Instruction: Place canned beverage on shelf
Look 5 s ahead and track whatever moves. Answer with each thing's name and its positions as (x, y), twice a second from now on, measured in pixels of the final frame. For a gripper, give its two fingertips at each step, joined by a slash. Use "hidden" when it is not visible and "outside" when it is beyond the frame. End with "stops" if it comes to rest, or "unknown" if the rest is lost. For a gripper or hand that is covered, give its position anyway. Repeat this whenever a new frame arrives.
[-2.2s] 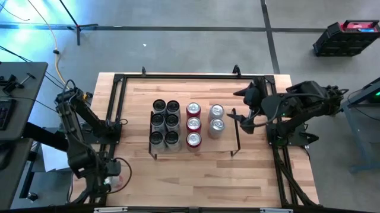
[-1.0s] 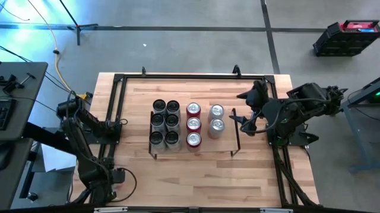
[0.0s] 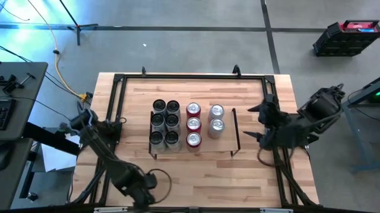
robot's left gripper: (138, 189)/(141, 201) (162, 186)/(170, 195) (162, 186)/(173, 190) (163, 182)/(175, 181) (163, 178)/(178, 178) (169, 181)/(183, 182) (164, 184)/(178, 186) (151, 171)/(159, 184) (147, 171)/(153, 185) (154, 165)/(159, 179) (165, 166)/(169, 175)
robot's right gripper: (243, 130)/(247, 111) (250, 149)/(250, 128) (253, 162)/(252, 141) (252, 161)/(253, 141) (252, 170)/(253, 150) (246, 175)/(248, 154) (244, 176)/(246, 156) (239, 172)/(243, 152) (233, 164)/(237, 145) (228, 157)/(234, 140) (232, 161)/(237, 148)

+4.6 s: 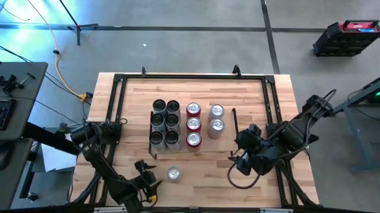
silver beverage can: (174, 175) (177, 174) (185, 173) (186, 172) stops
robot's left gripper: (157, 166)/(162, 179) (166, 166)/(170, 174) (174, 164)/(178, 174) (178, 172)/(180, 183) (157, 179)/(160, 190) (150, 183)/(155, 193) (151, 180)/(155, 190) (151, 158)/(156, 168) (152, 146)/(157, 158) (155, 144)/(159, 156) (149, 148)/(152, 160)
robot's right gripper: (228, 157)/(234, 141) (232, 161)/(237, 148) (235, 165)/(240, 151) (219, 182)/(219, 165) (200, 188)/(193, 174) (193, 185)/(188, 171) (193, 185)/(190, 171) (189, 186)/(188, 170) (195, 183)/(194, 168) (193, 187)/(192, 172) (192, 179)/(193, 163)

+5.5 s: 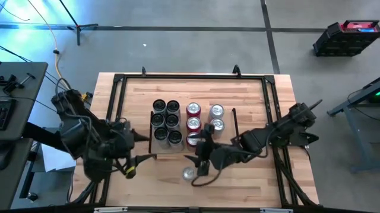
robot's left gripper: (153, 140)/(155, 154) (159, 116)/(163, 129) (160, 118)/(163, 130) (157, 118)/(160, 130) (157, 118)/(159, 131) (157, 117)/(159, 130) (157, 116)/(160, 129) (157, 117)/(160, 130) (156, 121)/(158, 134) (157, 119)/(158, 132) (157, 102)/(162, 113)
robot's right gripper: (185, 155)/(187, 138) (185, 156)/(187, 139) (186, 156)/(189, 140) (186, 156)/(189, 139) (182, 146)/(186, 129) (184, 143)/(186, 127) (183, 138)/(185, 122) (182, 136)/(184, 120) (183, 132)/(186, 116) (180, 125)/(184, 109) (170, 119)/(173, 104)

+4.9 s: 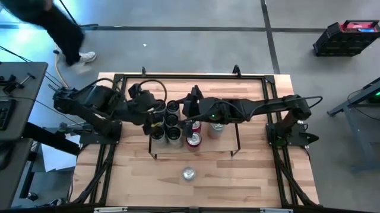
robot's left gripper: (157, 101)/(162, 113) (158, 103)/(163, 114) (158, 104)/(163, 115) (158, 104)/(163, 115) (158, 106)/(163, 117) (158, 108)/(162, 119) (158, 110)/(162, 121) stops
robot's right gripper: (170, 119)/(174, 103) (170, 120)/(174, 105) (174, 116)/(177, 101) (173, 114)/(177, 100) (174, 117)/(178, 102) (172, 115)/(176, 100) (175, 116)/(179, 101) (177, 113)/(181, 99) (176, 113)/(180, 99) stops

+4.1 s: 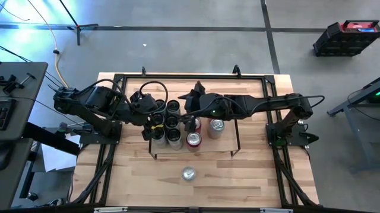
robot's left gripper: (157, 111)/(162, 122) (157, 112)/(161, 123) (157, 112)/(161, 123) (157, 112)/(161, 123) (153, 96)/(159, 106) (151, 94)/(158, 104) (152, 95)/(159, 105) (152, 91)/(159, 101) (152, 94)/(159, 103) (149, 95)/(156, 104) (150, 90)/(156, 100)

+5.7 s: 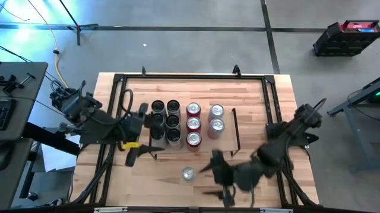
silver beverage can: (189, 174) (189, 174) (189, 174) (189, 174) (189, 174) (189, 174) (195, 178) (201, 182) (214, 164) (219, 152) (219, 149)
robot's left gripper: (168, 130)/(165, 147) (165, 146)/(161, 162) (147, 143)/(143, 161) (149, 146)/(147, 162) (151, 152)/(150, 168) (152, 154)/(151, 171) (154, 157)/(153, 174) (154, 158)/(153, 174) (155, 156)/(154, 173) (156, 155)/(156, 171) (156, 151)/(157, 167)
robot's right gripper: (201, 189)/(198, 171) (202, 193)/(202, 176) (200, 192)/(197, 173) (189, 184)/(188, 165) (190, 180)/(191, 162) (191, 184)/(195, 167) (182, 183)/(188, 167) (187, 185)/(193, 174) (211, 172)/(219, 162) (214, 148)/(224, 139) (210, 145)/(222, 136)

